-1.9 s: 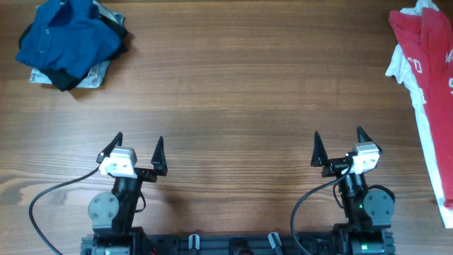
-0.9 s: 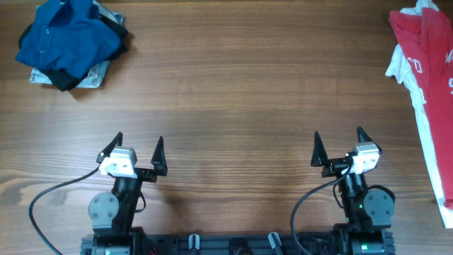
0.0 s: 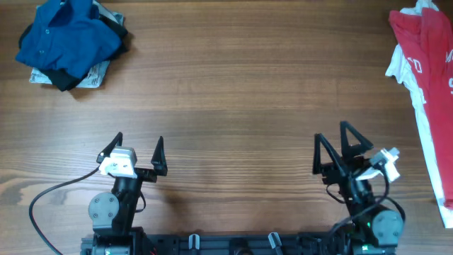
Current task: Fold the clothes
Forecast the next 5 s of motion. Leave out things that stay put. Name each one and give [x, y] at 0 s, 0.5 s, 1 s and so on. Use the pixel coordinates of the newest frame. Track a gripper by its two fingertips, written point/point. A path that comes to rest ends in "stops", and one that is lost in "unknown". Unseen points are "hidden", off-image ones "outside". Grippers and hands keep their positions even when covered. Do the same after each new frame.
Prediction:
red T-shirt: [435, 89] [435, 89] [435, 89] [435, 89] [435, 89] [435, 89] [376, 80] [241, 76] [223, 86] stops
robot's right gripper: [319, 136]/[341, 123] [358, 32]/[395, 46] [421, 44]/outside [417, 41]/[448, 47] [419, 46]/[435, 50] [426, 45]/[426, 45] [287, 8]/[287, 8] [138, 87]/[144, 85] [223, 55]/[260, 55] [317, 80]/[346, 97] [306, 93]/[325, 101]

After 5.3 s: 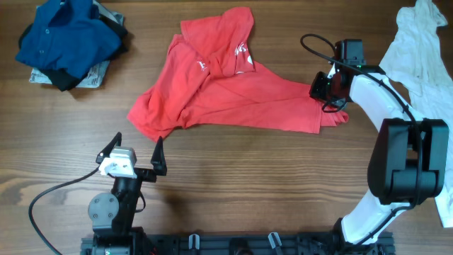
red T-shirt: [223, 86] [223, 86] [223, 86] [223, 86] [224, 86] [224, 86] [228, 91] [232, 96] [236, 101] [236, 104] [235, 135]
robot's left gripper: [121, 134]/[159, 138] [138, 135]/[170, 142] [141, 126]/[171, 116] [139, 143]/[161, 126] [144, 137]/[160, 126] [152, 131]/[152, 131] [143, 134]/[143, 134] [143, 140]/[143, 140] [143, 140]/[143, 140] [143, 140]/[143, 140] [122, 143]/[122, 143]
robot's right gripper: [313, 93]/[321, 97] [316, 99]/[316, 99] [315, 99]/[315, 99] [314, 98]/[315, 99] [314, 99]/[315, 99] [314, 99]/[314, 99] [334, 93]/[334, 93] [321, 137]/[330, 144] [310, 152]/[327, 166] [317, 159]/[317, 159] [345, 123]/[345, 124]

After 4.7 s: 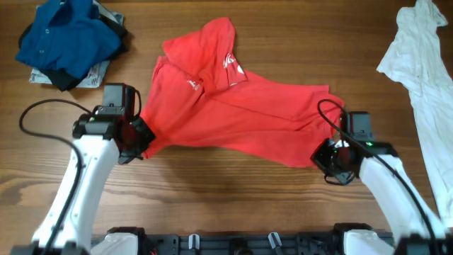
red T-shirt: [235, 105] [235, 154] [235, 113] [259, 68] [268, 56] [268, 62] [266, 64] [251, 70] [232, 76] [232, 76] [233, 84]
robot's left gripper: [142, 146]/[142, 146] [87, 150]/[87, 150] [85, 31]/[85, 31] outside [152, 74]/[163, 69] [186, 104]/[207, 100] [188, 112]/[203, 110] [150, 128]/[150, 128] [142, 129]/[142, 129] [141, 129]/[141, 129] [127, 138]/[127, 138]
robot's right gripper: [316, 164]/[316, 164] [385, 103]/[385, 103] [393, 2]/[393, 3] outside [339, 56]/[361, 70] [337, 68]/[368, 87] [337, 68]/[369, 86] [312, 96]/[342, 111] [256, 138]/[286, 145] [270, 141]/[270, 141] [354, 129]/[354, 129]

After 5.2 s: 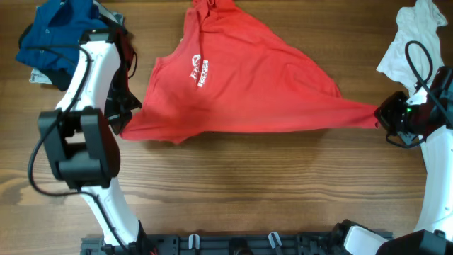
red T-shirt: [234, 87] [241, 97] [239, 97] [239, 97] [239, 97] [239, 97] [239, 97] [239, 97] [241, 99] [251, 101] [250, 103]
robot's left gripper: [119, 135]/[119, 135] [110, 128]/[113, 126] [119, 125]/[144, 112] [130, 143]/[156, 130] [130, 144]/[156, 130] [134, 143]/[156, 132] [124, 149]/[141, 138] [138, 158]/[138, 158] [126, 157]/[141, 145] [155, 157]/[176, 149] [160, 157]/[169, 154]
robot's right gripper: [376, 115]/[376, 115] [365, 121]/[374, 130] [329, 142]/[345, 159] [312, 154]/[333, 171] [324, 156]/[341, 173] [328, 161]/[339, 174] [323, 145]/[333, 157] [323, 159]/[323, 159] [358, 145]/[359, 145] [374, 143]/[374, 143] [372, 144]/[372, 145]

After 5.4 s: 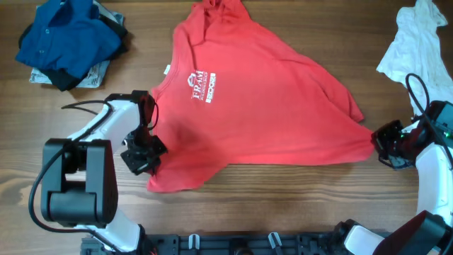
red T-shirt: [249, 106] [244, 111] [247, 117] [251, 120] [251, 120] [251, 120] [251, 120] [253, 119] [258, 118] stops
robot's left gripper: [154, 174]/[154, 174] [150, 185]/[150, 185] [141, 205]/[161, 196] [165, 153]/[190, 140] [166, 155]/[194, 141] [167, 155]/[195, 141] [167, 155]/[195, 141] [167, 155]/[195, 141] [168, 151]/[197, 137] [170, 148]/[198, 133] [195, 122]/[195, 122]
robot's right gripper: [373, 141]/[374, 142] [371, 146]/[371, 146] [368, 137]/[376, 151] [384, 93]/[399, 115] [361, 94]/[370, 108] [364, 108]/[372, 122] [360, 110]/[363, 117] [367, 93]/[368, 93] [401, 66]/[404, 71] [324, 50]/[336, 57] [313, 90]/[316, 92]

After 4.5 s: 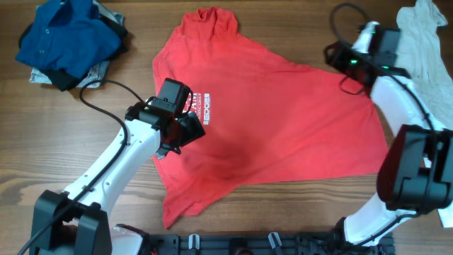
red T-shirt: [258, 118] [258, 118] [253, 119] [222, 130] [212, 132] [213, 132] [213, 132] [213, 132] [213, 131] [210, 133] [208, 134]
robot's left gripper: [170, 148]/[198, 133] [195, 122]/[195, 122] [187, 139]/[187, 139] [139, 159]/[139, 159] [126, 173]/[143, 156] [129, 172]/[148, 152] stops
robot's right gripper: [324, 50]/[336, 57] [313, 90]/[316, 92] [313, 122]/[316, 124] [312, 122]/[315, 123] [342, 72]/[361, 86] [324, 89]/[337, 98] [333, 94]/[350, 105] [326, 105]/[327, 106] [316, 91]/[317, 91] [270, 145]/[270, 145] [299, 103]/[322, 112]

